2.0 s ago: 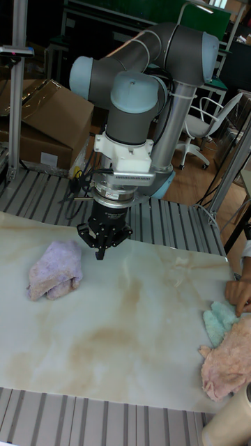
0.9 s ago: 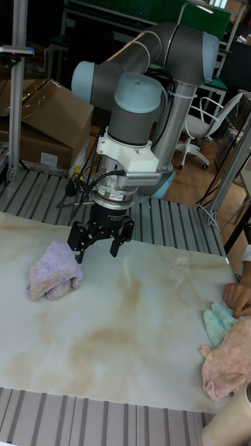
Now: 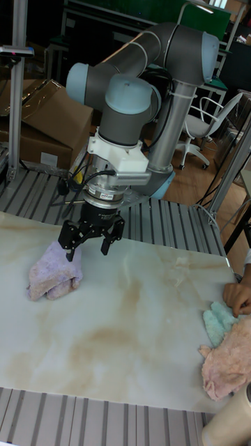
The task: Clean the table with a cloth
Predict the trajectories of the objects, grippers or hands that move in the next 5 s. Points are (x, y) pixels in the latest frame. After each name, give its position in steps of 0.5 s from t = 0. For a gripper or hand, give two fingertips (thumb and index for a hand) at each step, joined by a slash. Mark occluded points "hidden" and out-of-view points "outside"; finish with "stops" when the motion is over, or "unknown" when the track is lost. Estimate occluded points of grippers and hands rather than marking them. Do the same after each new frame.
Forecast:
purple cloth: (56, 271) (56, 271) (57, 272) (57, 274) (58, 276) (67, 289) (72, 292) (76, 294) (77, 302) (76, 314) (76, 324)
black robot gripper: (69, 261)/(105, 254) (61, 261)/(96, 257) (56, 265)/(90, 262) (59, 275)/(87, 271) (61, 285)/(84, 280) (81, 299)/(85, 297) (85, 300)/(89, 298) (89, 301)/(92, 299) (89, 310)/(93, 307) (87, 324)/(91, 322) (87, 335)/(91, 333)

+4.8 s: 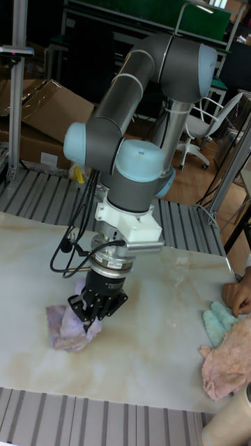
purple cloth: (75, 321) (77, 329) (80, 336) (81, 337) (80, 338) (79, 338) (78, 339) (73, 332) (65, 320) (64, 316) (66, 313)
black robot gripper: (86, 332)/(90, 330) (90, 340)/(94, 337) (94, 348)/(98, 345) (96, 347)/(100, 344) (95, 349)/(99, 346) (93, 353)/(97, 350) (91, 357)/(95, 354) (84, 347)/(88, 344) (75, 329)/(78, 326) (74, 323)/(77, 321) (75, 319)/(79, 317)

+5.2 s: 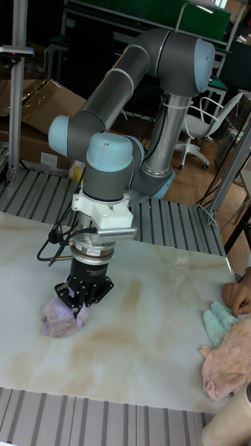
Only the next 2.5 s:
purple cloth: (66, 312) (69, 301) (73, 290) (75, 282) stops
black robot gripper: (75, 319)/(79, 317) (77, 307)/(80, 305) (78, 295)/(82, 294) (79, 287)/(85, 285) (76, 288)/(92, 286) (69, 273)/(87, 271)
human hand: (240, 312)/(235, 317) (240, 311)/(235, 316) (239, 310)/(235, 316) (239, 310)/(234, 314) (238, 309)/(232, 312) (239, 310)/(233, 313)

